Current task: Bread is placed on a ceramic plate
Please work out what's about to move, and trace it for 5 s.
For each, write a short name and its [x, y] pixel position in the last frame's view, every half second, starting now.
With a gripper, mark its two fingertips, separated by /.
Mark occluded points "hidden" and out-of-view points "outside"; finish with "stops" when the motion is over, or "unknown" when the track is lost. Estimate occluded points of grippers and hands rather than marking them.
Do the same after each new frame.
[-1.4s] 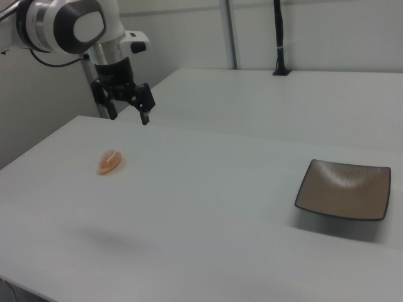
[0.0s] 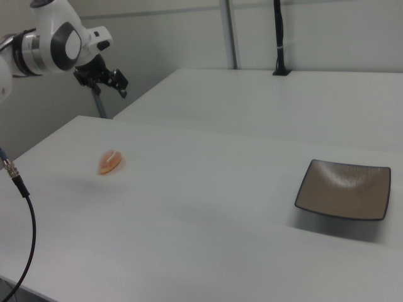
orange bread roll: [110, 162] [110, 162] [110, 162] [110, 162] [110, 162] [110, 162] [110, 160] [110, 146] [113, 126] [116, 106] [149, 108]
gripper: [125, 95]/[101, 93] [111, 106]/[89, 103] [109, 120]/[88, 118] [114, 141]/[95, 139] [118, 154]/[99, 152] [120, 161]/[102, 159] [117, 161]/[108, 161] [116, 149]/[112, 149] [113, 122]/[110, 121] [116, 106]/[111, 104] [152, 106]/[146, 105]

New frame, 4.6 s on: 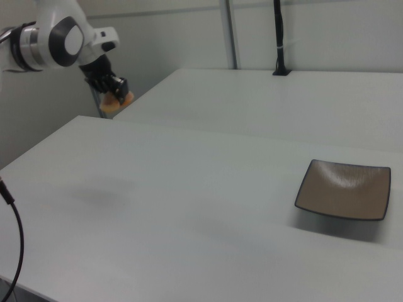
orange bread roll: [117, 101] [162, 110] [207, 120] [249, 135] [286, 155] [323, 176] [336, 188] [338, 196] [343, 196] [346, 195] [346, 195]
gripper: [122, 103]/[117, 102] [166, 108]/[160, 108] [208, 121]/[202, 121] [263, 137]/[257, 137] [306, 155]/[299, 155] [336, 172]/[329, 173] [347, 189]/[341, 189] [350, 192]/[338, 193] [356, 191]/[330, 192] [360, 180]/[327, 183] [353, 129]/[319, 132]

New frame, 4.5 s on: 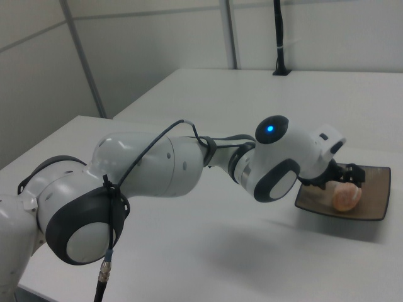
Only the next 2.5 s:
gripper: [359, 184]/[326, 187] [356, 132]/[321, 136] [288, 104]/[252, 104] [185, 106]/[158, 93] [129, 120]/[104, 110] [147, 118]/[118, 113]

